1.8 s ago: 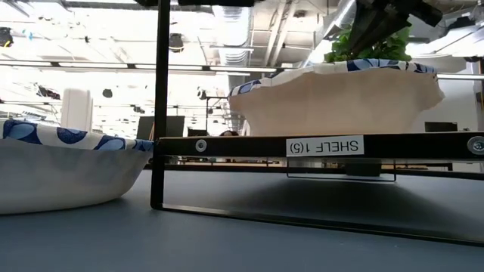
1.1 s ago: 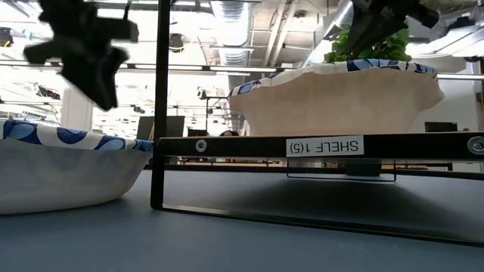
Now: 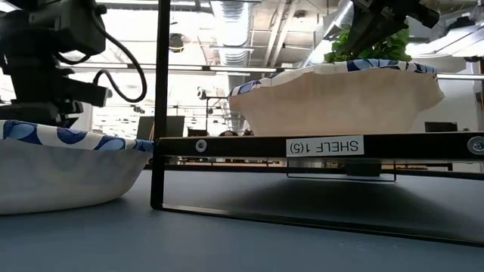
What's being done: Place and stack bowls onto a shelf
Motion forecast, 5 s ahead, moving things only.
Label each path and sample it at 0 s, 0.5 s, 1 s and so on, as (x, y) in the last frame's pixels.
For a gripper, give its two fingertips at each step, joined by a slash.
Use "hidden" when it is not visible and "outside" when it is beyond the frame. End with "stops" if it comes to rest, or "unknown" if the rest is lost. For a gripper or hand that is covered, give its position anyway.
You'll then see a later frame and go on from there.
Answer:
blue-patterned paper bowl: (337, 100) (337, 100) (337, 100) (337, 100) (337, 100) (337, 100) (338, 100) (343, 102) (352, 105) stops
blue-patterned paper bowl: hidden hidden hidden (228, 22) (288, 21) (317, 34) (338, 40) (345, 45) (349, 56) stops
robot's left gripper: (62, 163)/(56, 167) (77, 163)/(77, 163) (155, 75)/(155, 75) outside outside (267, 24)/(267, 24) (270, 14)/(264, 13) (289, 13)/(270, 13) outside outside outside
robot's right gripper: (346, 51)/(353, 53) (346, 51)/(353, 53) (346, 51)/(353, 53) (346, 52)/(353, 54) (360, 56)/(368, 58) (361, 55)/(369, 57) (360, 56)/(368, 57) (362, 57)/(369, 58) (348, 33)/(353, 39) outside (340, 56)/(342, 67)

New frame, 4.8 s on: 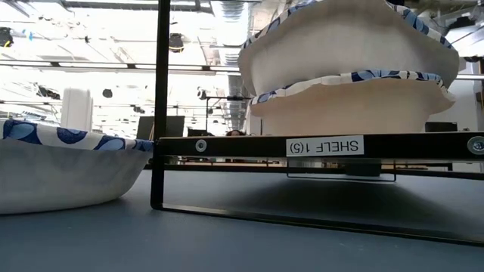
blue-patterned paper bowl: (352, 105) (352, 105) (352, 105) (352, 105) (352, 105) (352, 105) (361, 106) stops
blue-patterned paper bowl: (349, 56) (349, 56) (349, 56) (349, 56) (349, 56) (349, 57) (357, 67) (363, 81) (366, 92) stops
robot's left gripper: outside outside outside outside outside (254, 10)/(254, 10) (269, 32)/(269, 32) (263, 44)/(263, 44) (133, 75)/(128, 73) (54, 152)/(20, 150) (97, 90)/(83, 73)
robot's right gripper: (339, 31)/(340, 43) (351, 95)/(354, 102) (345, 99)/(348, 106) (343, 74)/(346, 83) (342, 75)/(345, 84) (339, 77)/(343, 85) (337, 75)/(341, 84) (351, 6)/(349, 18) (351, 24)/(350, 33) (349, 30)/(348, 38) (344, 35)/(344, 43)

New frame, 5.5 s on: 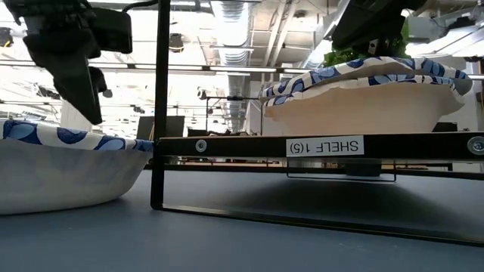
blue-patterned paper bowl: (364, 107) (364, 107) (364, 107) (364, 107) (364, 107) (364, 107) (364, 107) (364, 107) (364, 107) (368, 105) (380, 100)
blue-patterned paper bowl: (366, 92) (366, 92) (366, 92) (366, 92) (366, 92) (366, 92) (366, 92) (366, 92) (366, 92) (370, 89) (380, 82)
blue-patterned paper bowl: (59, 166) (59, 166) (65, 161) (88, 144) (147, 73) (202, 20) (258, 6) (295, 20) (315, 34) (322, 50) (348, 70)
robot's left gripper: (95, 123)/(86, 107) (64, 175)/(38, 170) (56, 176)/(55, 176) (75, 154)/(75, 154) (135, 80)/(135, 80) (188, 16)/(188, 16) (241, 27)/(241, 27) (271, 61)/(271, 61) (279, 58)/(279, 58) (288, 46)/(291, 36) (303, 68)/(309, 50)
robot's right gripper: (341, 36)/(341, 44) (341, 36)/(341, 44) (341, 36)/(341, 44) (341, 38)/(340, 46) (339, 44)/(339, 51) (350, 4)/(351, 10) outside outside outside outside (376, 13)/(377, 17)

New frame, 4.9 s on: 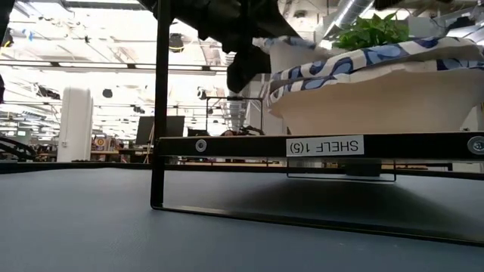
blue-patterned paper bowl: (348, 70) (351, 72) (356, 62) (361, 49) (367, 54) (377, 65) stops
blue-patterned paper bowl: hidden hidden hidden hidden hidden hidden hidden hidden hidden (23, 121) (64, 8)
robot's left gripper: (302, 69)/(308, 51) (309, 43)/(313, 22) outside outside outside outside (31, 97)/(7, 87) outside outside (8, 114)/(7, 114) (98, 8)/(98, 8)
robot's right gripper: (376, 4)/(377, 8) (373, 31)/(375, 35) (365, 99)/(371, 100) (349, 75)/(355, 85) (258, 14)/(261, 37) (265, 59)/(269, 79) (274, 20)/(276, 45) (277, 26)/(279, 50) (278, 27)/(280, 51) outside/(288, 22) outside

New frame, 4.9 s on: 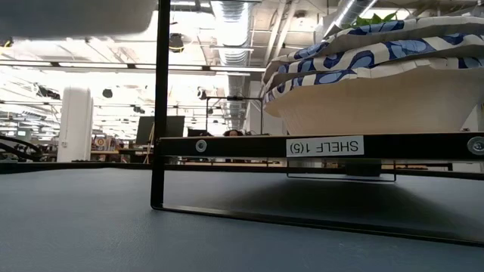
blue-patterned paper bowl: (378, 79) (378, 79) (378, 79) (378, 79) (378, 79) (378, 79) (378, 79) (375, 78) (368, 76) stops
blue-patterned paper bowl: (377, 65) (377, 65) (377, 65) (377, 65) (377, 65) (377, 65) (376, 64) (373, 62) (368, 60) stops
blue-patterned paper bowl: (64, 8) hidden hidden hidden hidden (335, 63) (338, 64) (340, 64) (344, 60) (354, 49) (355, 48)
robot's left gripper: (88, 22)/(88, 22) outside outside (288, 10)/(288, 9) (301, 55)/(301, 55) (307, 59)/(312, 46) (289, 75)/(301, 43) (270, 90)/(279, 61) (268, 89)/(276, 58) (266, 89)/(272, 59) (233, 21)/outside
robot's right gripper: outside outside outside/(371, 0) (411, 39)/(419, 48) (411, 41)/(419, 49) (409, 41)/(418, 49) (375, 14)/(382, 28) (318, 31)/(327, 41) (307, 71)/(318, 75) (309, 74)/(319, 79) outside

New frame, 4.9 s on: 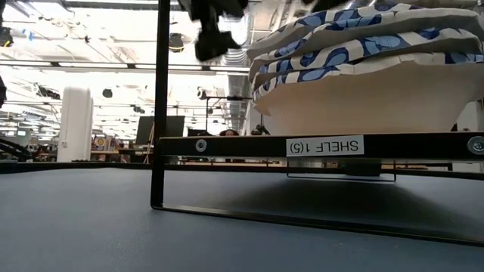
robot's left gripper: (240, 48)/(242, 19) outside outside (145, 19)/outside (125, 44)/(110, 20) (124, 73)/(110, 52) (124, 74)/(111, 52) (124, 75)/(111, 53) (124, 75)/(111, 53) (125, 76)/(112, 55) (126, 88)/(114, 68)
robot's right gripper: (307, 8)/(315, 18) outside outside (378, 11)/(376, 25) (383, 36)/(382, 48) (374, 78)/(375, 89) (372, 86)/(374, 96) stops

